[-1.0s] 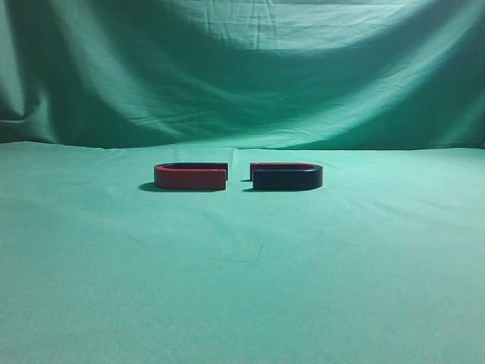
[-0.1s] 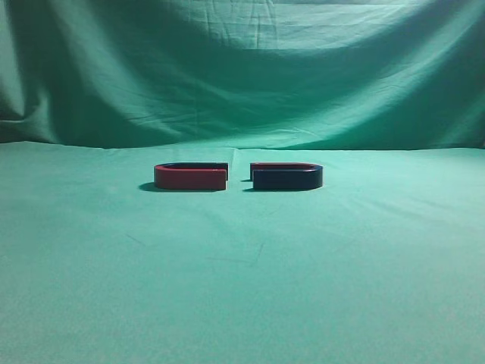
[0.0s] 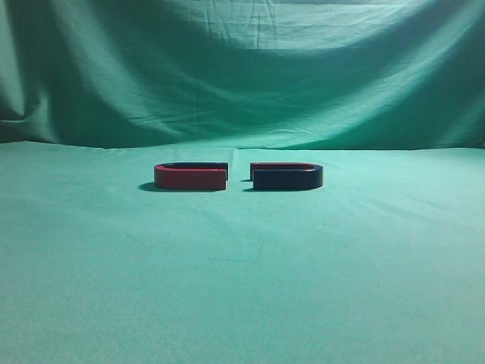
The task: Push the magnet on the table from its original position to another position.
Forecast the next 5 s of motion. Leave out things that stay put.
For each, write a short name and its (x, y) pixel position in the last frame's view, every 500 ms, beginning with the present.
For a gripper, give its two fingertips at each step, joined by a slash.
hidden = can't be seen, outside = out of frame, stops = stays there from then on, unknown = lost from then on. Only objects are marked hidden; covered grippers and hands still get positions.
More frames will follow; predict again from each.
red and dark blue horseshoe magnet: (286, 176) (286, 176) (286, 176) (286, 176) (286, 176) (284, 176) (273, 176) (269, 176) (265, 176) stops
robot's right gripper: outside outside outside (444, 105)/(444, 105) (356, 146)/(356, 146) (342, 169)/(342, 169) (311, 166)/(311, 166) (322, 160)/(322, 160) (358, 55)/(358, 55) outside outside

